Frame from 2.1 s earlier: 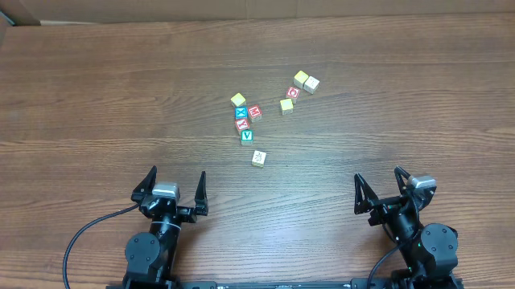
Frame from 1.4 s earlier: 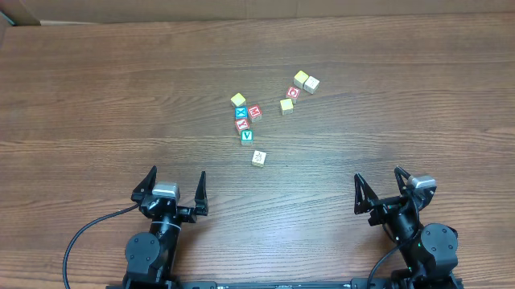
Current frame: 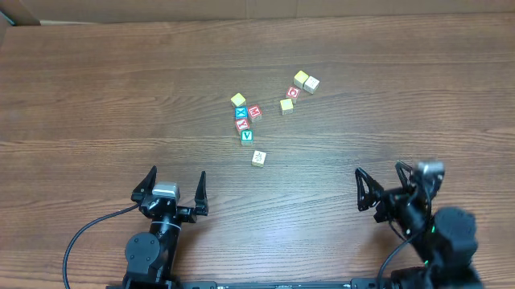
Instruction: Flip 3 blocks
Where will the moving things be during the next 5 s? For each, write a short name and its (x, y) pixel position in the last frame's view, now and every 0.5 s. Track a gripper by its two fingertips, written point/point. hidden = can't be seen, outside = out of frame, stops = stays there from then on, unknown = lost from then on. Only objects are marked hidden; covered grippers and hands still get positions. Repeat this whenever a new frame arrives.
robot's left gripper: (160, 168)/(202, 173) (159, 168)/(202, 173) (166, 168)/(207, 175) (173, 160)/(213, 163) (182, 157)/(219, 157) (171, 140)/(212, 142) (173, 151)/(214, 158) (159, 160)/(203, 161) (166, 168)/(208, 170) (176, 150)/(217, 143) (203, 138)/(234, 132)
robot's right gripper: (357, 170)/(394, 164) (339, 169)/(375, 179) (332, 168)/(368, 180) (329, 150)/(364, 161) (330, 150)/(364, 160) (331, 155)/(367, 161) (342, 154)/(380, 155) (343, 153)/(382, 155) (340, 153)/(371, 154) (323, 158)/(354, 160) (306, 174)/(338, 173)

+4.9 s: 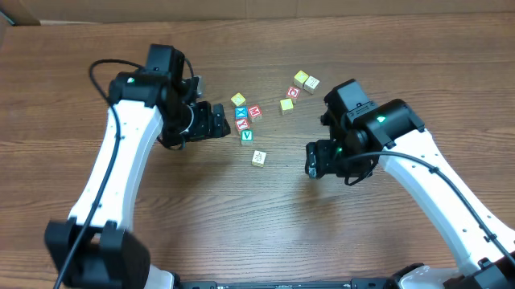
green V block: (247, 137) hidden hidden hidden (247, 138) (244, 129) hidden hidden hidden hidden (253, 197)
robot's left gripper: (194, 137)/(228, 130) (234, 154)/(258, 156) (239, 140)/(256, 139) (241, 136)/(257, 135) (245, 140)/(252, 139) (245, 129)/(247, 129) (248, 129)/(250, 129) (248, 190)/(250, 190) (254, 199)/(256, 199) (246, 206)/(260, 204) (245, 169)/(269, 168)
robot's right gripper: (308, 171)/(340, 171) (312, 176)/(346, 175) (318, 184)/(353, 183) stops

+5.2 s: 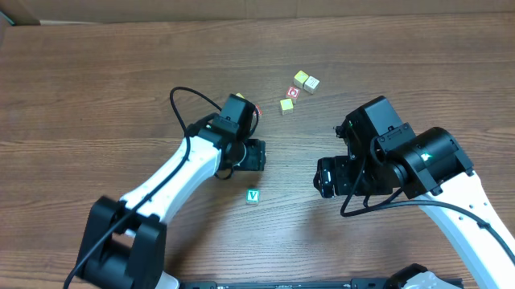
white picture block: hidden hidden (258, 160) (254, 160) (241, 156) hidden hidden hidden hidden (240, 196) (240, 196)
robot's left gripper: (238, 160)/(263, 160) (249, 156)/(271, 158) (254, 157)/(265, 159) (256, 159)/(260, 160) (240, 154)/(244, 154) (227, 190)/(232, 190) (236, 198)/(241, 198) (235, 197)/(246, 197) (232, 197)/(248, 197) (222, 193)/(241, 193) (199, 184)/(224, 179)
robot's right gripper: (316, 185)/(353, 183) (316, 185)/(353, 183) (315, 183)/(353, 181) (315, 183)/(353, 181) (314, 183)/(352, 180) (314, 182)/(352, 180) (314, 183)/(351, 180) (314, 183)/(351, 180) (313, 182)/(351, 180) (306, 168)/(338, 165) (282, 144)/(311, 141)

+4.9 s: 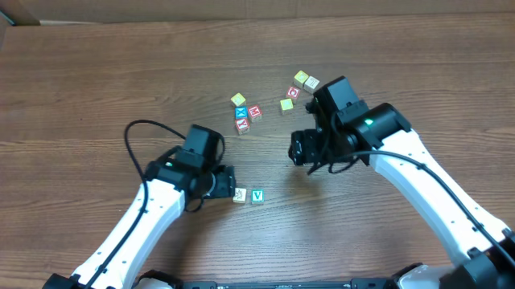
robot's right gripper: (290, 154)/(320, 151) (275, 140)/(302, 135) (277, 102)/(301, 96) (276, 107)/(297, 102) (278, 108)/(293, 106) (279, 92)/(288, 91) (295, 95)/(305, 94) (288, 148)/(299, 145) (278, 203)/(287, 201) (270, 202)/(279, 200) (271, 197)/(280, 196)

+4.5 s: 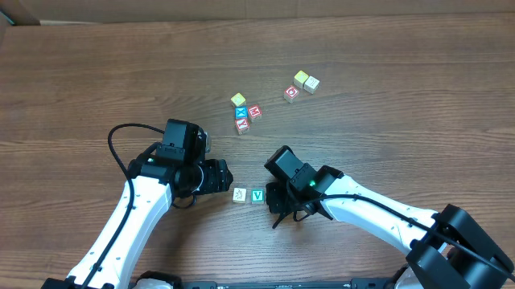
robot's left gripper: (205, 183)/(230, 179) (205, 183)/(230, 179) (205, 184)/(230, 179) (205, 184)/(230, 179) (205, 184)/(230, 179) (205, 184)/(230, 179) (212, 193)/(217, 192) (217, 188)/(217, 188) (222, 193)/(223, 193) (231, 197)/(231, 197) (234, 198)/(234, 198)
robot's right gripper: (270, 201)/(279, 200) (271, 197)/(279, 196) (267, 193)/(276, 192) (267, 194)/(277, 193) (266, 194)/(278, 193) (267, 184)/(283, 182) (297, 190)/(297, 190) (296, 189)/(296, 189) (295, 195)/(295, 195) (289, 198)/(289, 198) (287, 198)/(287, 198)

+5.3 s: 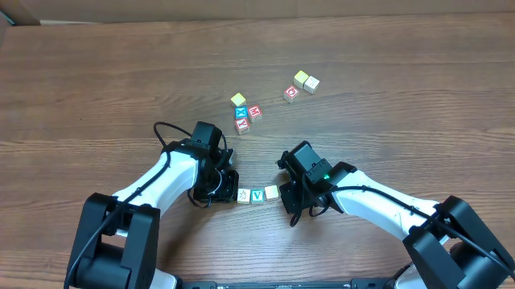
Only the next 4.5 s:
robot's right gripper: (286, 199)/(286, 199) (282, 196)/(282, 196) (278, 200)/(278, 200) (279, 200)/(279, 200) (281, 186)/(281, 186) (276, 179)/(276, 179) (275, 183)/(275, 183) (274, 183)/(274, 183) (271, 183)/(271, 183) (270, 185)/(270, 185)

